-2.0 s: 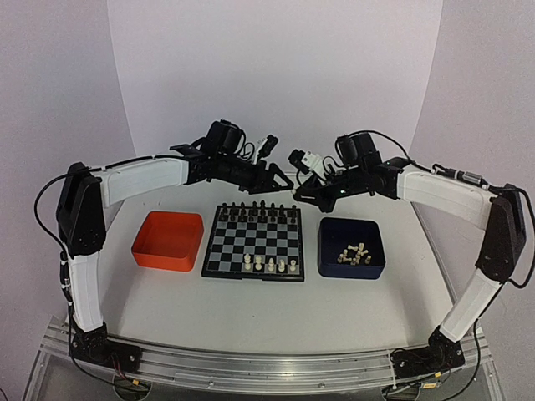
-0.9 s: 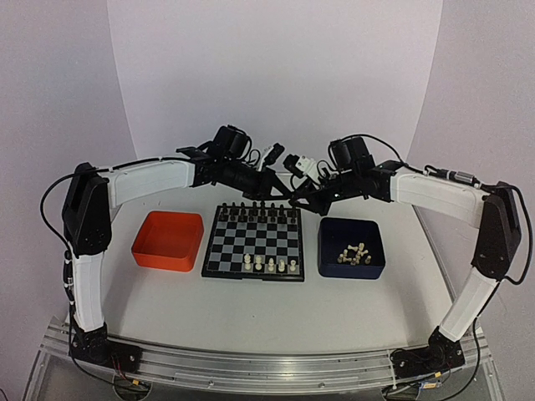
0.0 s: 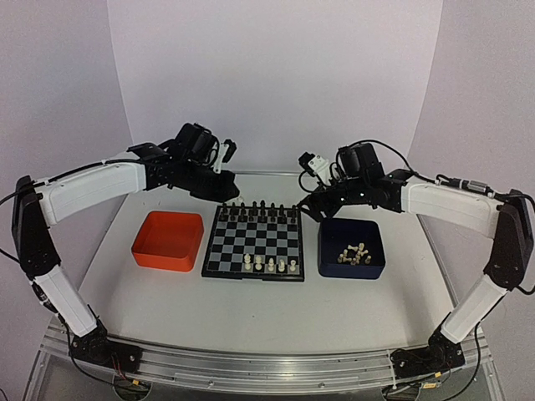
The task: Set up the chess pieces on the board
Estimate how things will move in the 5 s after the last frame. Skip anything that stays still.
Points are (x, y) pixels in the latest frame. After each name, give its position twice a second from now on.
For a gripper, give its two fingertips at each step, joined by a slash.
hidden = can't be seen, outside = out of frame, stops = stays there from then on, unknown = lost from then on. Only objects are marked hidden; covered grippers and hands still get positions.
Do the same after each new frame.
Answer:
white bishop: (240, 200) (224, 248) (230, 255) (234, 259) stops
robot's left gripper: (235, 195)/(237, 195) (220, 242)/(222, 243) (229, 250)/(231, 251) (231, 256)/(233, 256) (232, 253)/(233, 253) (230, 256)/(231, 256) (232, 255)/(233, 255) (230, 258)/(231, 259) (232, 259)/(233, 259) (232, 259)/(233, 260) (229, 257)/(237, 261)
robot's right gripper: (300, 206)/(320, 187) (318, 195)/(346, 183) (325, 195)/(354, 184) (328, 194)/(357, 184) (329, 194)/(359, 184) (330, 195)/(360, 185) (332, 195)/(363, 185) (334, 196)/(364, 186) stops

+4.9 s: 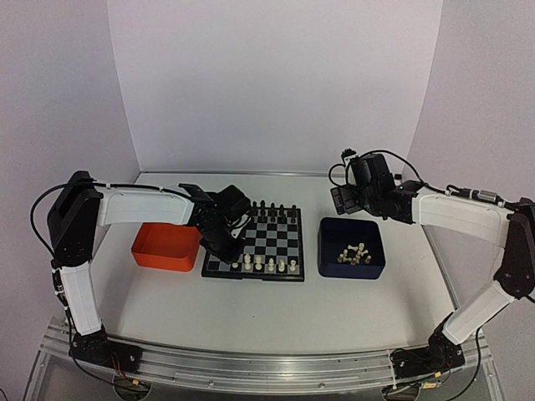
robot's left gripper: (230, 257)/(236, 261) (226, 247)/(240, 254) (210, 186)/(245, 196) (215, 166)/(246, 167) (224, 175)/(253, 175) (226, 182)/(255, 183) (229, 184)/(258, 185) (231, 182)/(260, 183) (232, 187)/(260, 189) stops
robot's right gripper: (337, 195)/(368, 185) (337, 195)/(368, 185) (342, 197)/(374, 186) (360, 228)/(385, 215) (363, 244)/(378, 233) (360, 247)/(372, 239) (361, 249)/(370, 242) (360, 248)/(367, 243) (359, 247)/(363, 244) stops

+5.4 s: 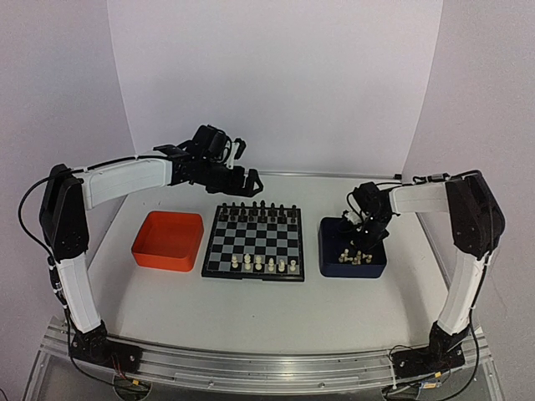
white rook: (354, 244) (353, 242) (353, 240) (354, 235) (354, 233) (327, 218) (307, 208) (302, 207) (300, 206) (294, 204) hidden
white knight: hidden hidden hidden hidden hidden hidden (314, 209) (311, 208) (308, 206) (308, 206) (277, 214)
robot's left gripper: (233, 188)/(261, 189) (233, 188)/(261, 189) (234, 188)/(262, 190) (234, 188)/(263, 190) (236, 189)/(264, 190) (261, 194)/(283, 194) (289, 196)/(304, 197) (293, 197)/(304, 198) (297, 199)/(302, 199) (292, 200)/(293, 200) (241, 197)/(243, 197)
robot's right gripper: (360, 251)/(364, 248) (360, 250)/(364, 248) (359, 247)/(362, 245) (361, 238)/(364, 237) (361, 239)/(363, 238) (340, 219)/(343, 218) (306, 210)/(308, 209) (302, 211)/(304, 210) (301, 208)/(302, 206) (301, 207)/(303, 205) (291, 208)/(293, 207)

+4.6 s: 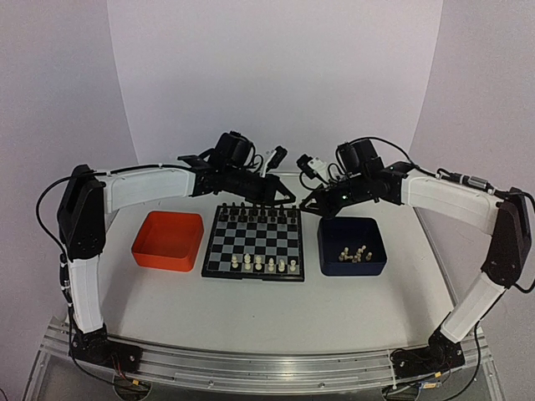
white knight: (308, 206) (272, 215) hidden hidden hidden hidden hidden hidden hidden (222, 261) (222, 261)
robot's left gripper: (291, 200)/(292, 200) (238, 199)/(239, 199) (186, 210)/(187, 210) (170, 212)/(172, 212) stops
robot's right gripper: (301, 207)/(303, 205) (287, 209)/(290, 208) (220, 243)/(222, 241) (223, 257)/(224, 254) (222, 256)/(224, 254) (223, 260)/(225, 258) (223, 263)/(225, 261) (222, 265)/(225, 259) (221, 265)/(225, 258) (221, 265)/(224, 259) (219, 259)/(224, 251)

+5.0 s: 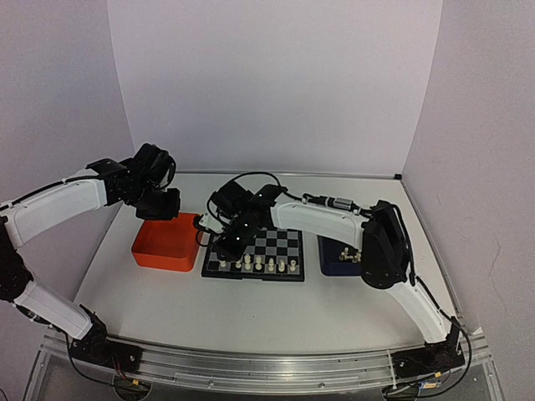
white rook: hidden hidden (195, 229) (206, 243) (208, 251) (210, 258) (210, 263) stops
robot's left gripper: (173, 213)/(174, 213) (181, 216)/(183, 216) (194, 228)/(195, 228) (206, 243)/(207, 243) (208, 251)/(210, 251) (210, 259)/(211, 259) (210, 262)/(212, 263) (211, 265)/(213, 265) (211, 263)/(213, 263) (211, 263)/(214, 263) (209, 263)/(217, 264)
robot's right gripper: (221, 257)/(227, 248) (244, 221)/(264, 200) (298, 206)/(328, 192) (331, 197)/(364, 190) (340, 196)/(374, 189) (343, 194)/(377, 189) (347, 196)/(381, 191) (350, 196)/(384, 190) (353, 196)/(387, 191) (357, 197)/(391, 192) (361, 198)/(396, 194)

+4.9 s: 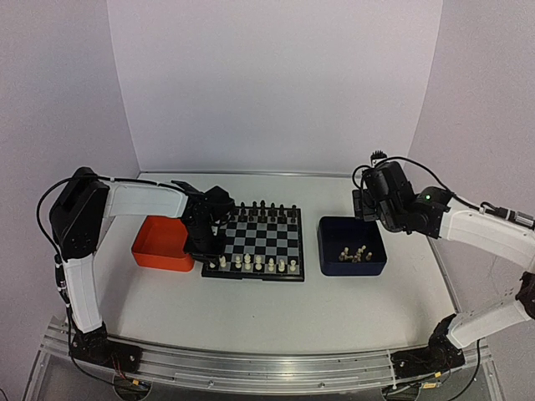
white knight: (222, 261) (222, 261) (222, 261) (222, 261) (222, 261) (222, 261) (223, 261) (223, 262) (223, 263) (224, 255) (252, 210)
robot's left gripper: (209, 263)/(217, 264) (207, 258)/(217, 259) (214, 240)/(228, 239) (218, 252)/(230, 251) (217, 258)/(226, 258) (219, 258)/(226, 258) (221, 258)/(223, 258) (222, 257)/(224, 257) (221, 258)/(222, 258) (222, 253)/(223, 253) (245, 205)/(246, 206)
robot's right gripper: (361, 197)/(395, 193) (363, 197)/(398, 193) (364, 197)/(398, 193) (363, 198)/(398, 194) (366, 199)/(401, 196) (368, 201)/(403, 197) (368, 200)/(403, 197) (369, 200)/(404, 197) (369, 200)/(404, 197) (363, 204)/(397, 199) (304, 228)/(323, 211)

